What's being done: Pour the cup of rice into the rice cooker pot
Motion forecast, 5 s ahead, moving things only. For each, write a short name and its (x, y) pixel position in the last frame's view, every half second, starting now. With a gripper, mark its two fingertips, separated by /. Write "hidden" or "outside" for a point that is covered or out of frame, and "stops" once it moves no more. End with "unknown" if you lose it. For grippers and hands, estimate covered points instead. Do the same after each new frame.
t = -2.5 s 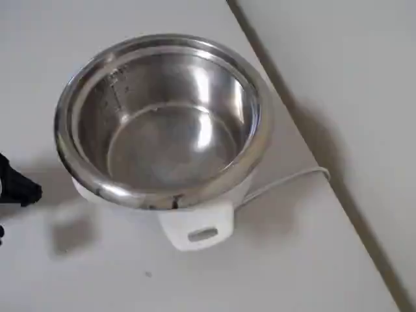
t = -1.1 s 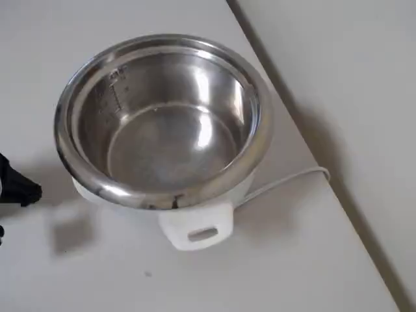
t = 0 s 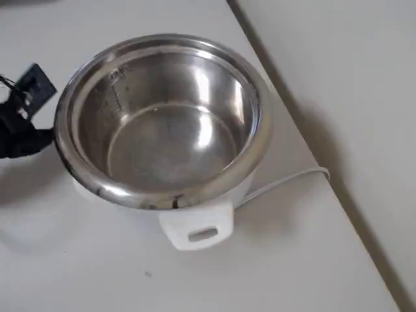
translucent plastic cup: hidden hidden hidden hidden (90, 70) (81, 45) (78, 24) (86, 18) (95, 12) (123, 18) (149, 26)
white rice: hidden hidden hidden hidden (89, 70) (81, 45) (78, 23) (86, 18) (95, 12) (122, 17) (149, 31)
black robot gripper: (60, 136)/(58, 132) (92, 129)/(77, 111) (111, 119)/(86, 94) (110, 104)/(82, 82) (109, 89)/(79, 70) (104, 58)/(68, 38) (103, 36)/(63, 14) (112, 32)/(69, 9) (120, 29)/(75, 3) (143, 43)/(109, 6) (163, 58)/(144, 10)

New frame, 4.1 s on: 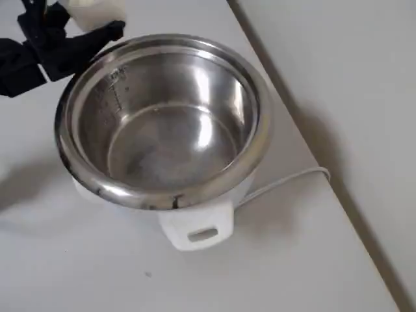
translucent plastic cup: (97, 10) (129, 19) (149, 28) (151, 37) (152, 46) (154, 50) (156, 47) (122, 21) (96, 1) hidden hidden
white rice: (97, 11) (129, 19) (150, 38) (155, 75) (160, 111) (164, 138) (169, 149) stops
black robot gripper: (122, 28)/(77, 2) (148, 47)/(117, 7) (163, 57)/(145, 11) (163, 52)/(155, 15) (163, 47)/(164, 19) (163, 44)/(170, 20) (164, 42)/(172, 17) (137, 25)/(124, 7) (117, 29)/(88, 15) (116, 72)/(89, 54) (115, 114)/(89, 92)

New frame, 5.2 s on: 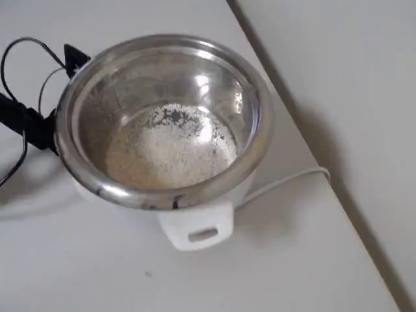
black robot gripper: (115, 131)/(90, 108) (103, 90)/(63, 60) (91, 49)/(37, 12) (64, 87)/(33, 50) (39, 139)/(36, 107) (41, 171)/(40, 153) (42, 203)/(43, 198) stops

